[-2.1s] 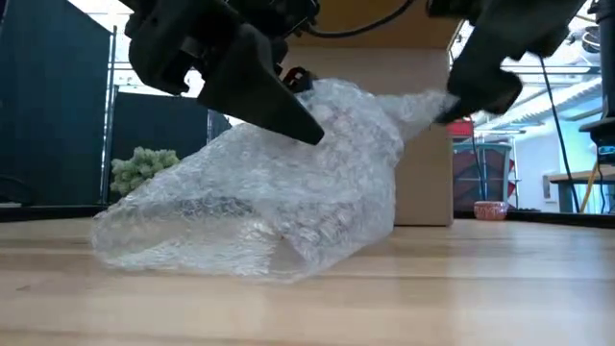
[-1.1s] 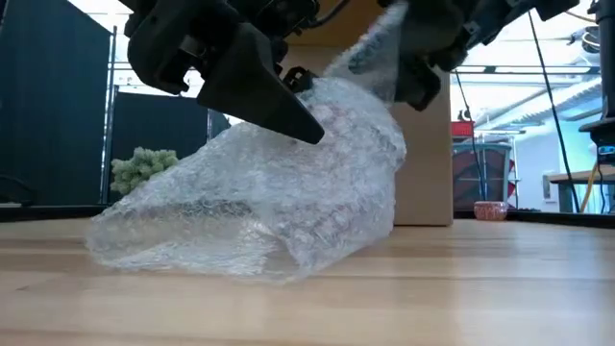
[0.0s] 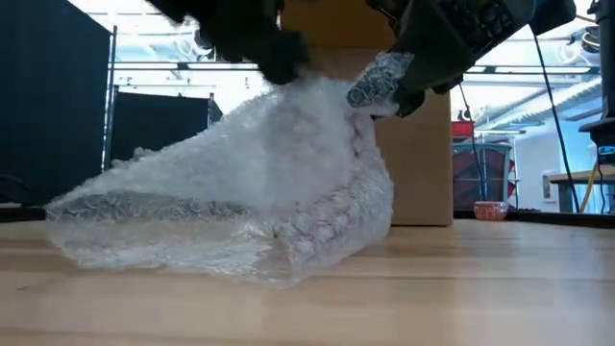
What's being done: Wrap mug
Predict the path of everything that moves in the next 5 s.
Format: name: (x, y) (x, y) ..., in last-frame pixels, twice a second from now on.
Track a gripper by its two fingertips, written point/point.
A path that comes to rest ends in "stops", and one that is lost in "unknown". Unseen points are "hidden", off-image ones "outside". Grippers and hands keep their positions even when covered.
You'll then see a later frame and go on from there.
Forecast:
bubble wrap sheet: (256, 186) (260, 181) (260, 174) (258, 175) (248, 163) (258, 165) (275, 172) (275, 173) (271, 173) (294, 186) (307, 180)
left gripper: (286, 82)/(296, 77) (319, 115)/(325, 110) (329, 153)/(336, 132) (327, 160)/(335, 135) (321, 106)/(324, 98) (324, 115)/(327, 100) (331, 142)/(333, 114) (327, 160)/(331, 121) (319, 177)/(327, 125) (298, 103)/(303, 97) (265, 78)/(269, 77)
right gripper: (348, 99)/(370, 116) (364, 82)/(373, 92) (358, 76)/(367, 102) (340, 98)/(363, 128) (358, 113)/(379, 146) (366, 115)/(387, 147) (369, 115)/(393, 145) (353, 99)/(369, 118) (332, 79)/(338, 85) (347, 123)/(353, 119) (342, 130)/(350, 125)

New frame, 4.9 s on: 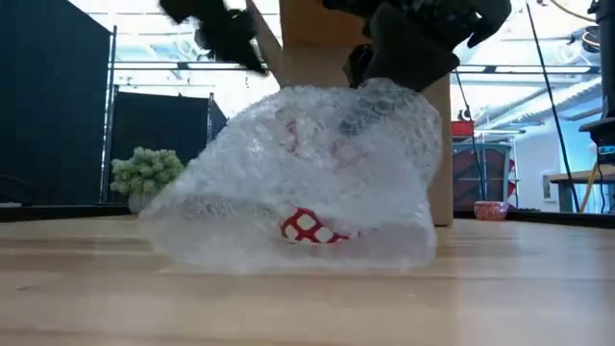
bubble wrap sheet: (307, 183) (307, 168) (322, 185) (327, 196) stops
left gripper: (262, 73)/(266, 72) (274, 100)/(279, 96) (307, 94)/(312, 88) (309, 111)/(315, 104) (308, 110)/(315, 103) stops
right gripper: (342, 130)/(350, 125) (342, 130)/(350, 125) (336, 128)/(345, 126) (327, 123)/(336, 124) (319, 120)/(327, 120) (320, 119)/(328, 119) (320, 119)/(328, 119) (320, 119)/(328, 119) (321, 119)/(329, 119) (319, 117)/(327, 117) (319, 108)/(331, 111)

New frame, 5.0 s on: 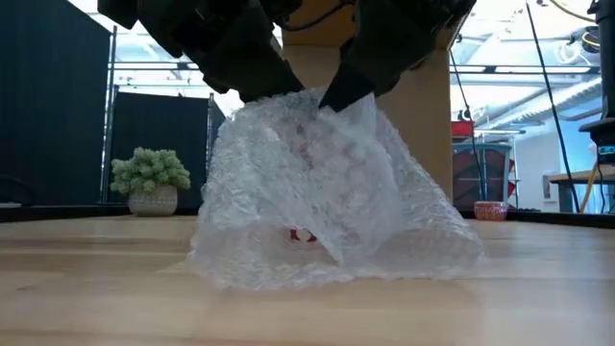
red and white patterned mug: (327, 170) (327, 170) (327, 170) (327, 170) (327, 170) (329, 169) (336, 168) (343, 166) (347, 170) (351, 175) (359, 158)
bubble wrap sheet: (330, 195) (334, 190) (337, 187) (337, 189) (336, 193) (344, 193) (362, 189) (381, 186) (382, 191) (380, 199) (385, 182)
left gripper: (306, 107)/(312, 100) (304, 106)/(311, 101) (305, 108)/(312, 102) (306, 109)/(312, 103) (306, 109)/(312, 103) (306, 108)/(312, 102) (306, 108)/(313, 101) (306, 107)/(313, 100) (312, 106)/(319, 99) (319, 105)/(326, 98) (309, 96)/(314, 92)
right gripper: (319, 108)/(331, 111) (331, 57)/(339, 61) (339, 54)/(347, 58) (346, 80)/(345, 81) (357, 95)/(342, 89) (358, 102)/(342, 90) (360, 120)/(338, 95) (361, 138)/(335, 100) (362, 163)/(333, 109) (362, 190)/(332, 120) (376, 184)/(346, 107)

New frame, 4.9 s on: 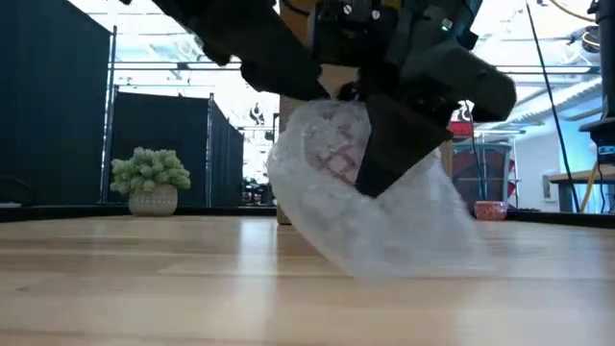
red and white patterned mug: (352, 170) (389, 111) hidden hidden hidden hidden hidden hidden hidden hidden hidden
bubble wrap sheet: (375, 192) (428, 139) (375, 5) hidden hidden hidden hidden hidden hidden hidden hidden
open cardboard box: (365, 115) (365, 115) (365, 115) (365, 115) (365, 115) (361, 115) (340, 115) (320, 115) (326, 115) stops
left gripper: (324, 100)/(330, 97) (248, 78)/(254, 71) (228, 77)/(234, 71) (246, 79)/(252, 74) (254, 81)/(260, 75) (255, 81)/(260, 75) (255, 81)/(260, 75) (255, 81)/(260, 75) (252, 76)/(258, 70) (240, 51)/(245, 45) (200, 33)/(177, 35)
right gripper: (365, 196)/(336, 117) (418, 135)/(384, 67) outside outside outside outside (345, 85)/(335, 65) (322, 96)/(312, 77) outside outside (461, 19)/(509, 42)

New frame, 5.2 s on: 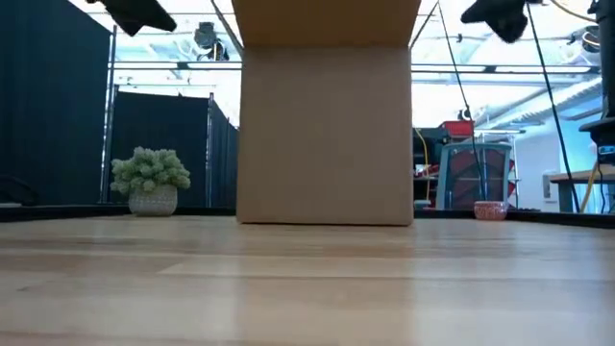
left gripper: (176, 27)/(135, 35) (135, 30)/(105, 57) (132, 43)/(99, 74) (131, 58)/(99, 91) (125, 67)/(96, 107) (117, 67)/(99, 112) (128, 68)/(114, 116) (144, 70)/(120, 116) stops
right gripper: (461, 19)/(509, 42) (454, 66)/(496, 102) (462, 100)/(509, 137) (468, 116)/(516, 154) (472, 102)/(516, 142) (484, 81)/(511, 128) (484, 79)/(510, 127) (483, 80)/(509, 126) (483, 81)/(509, 123) stops

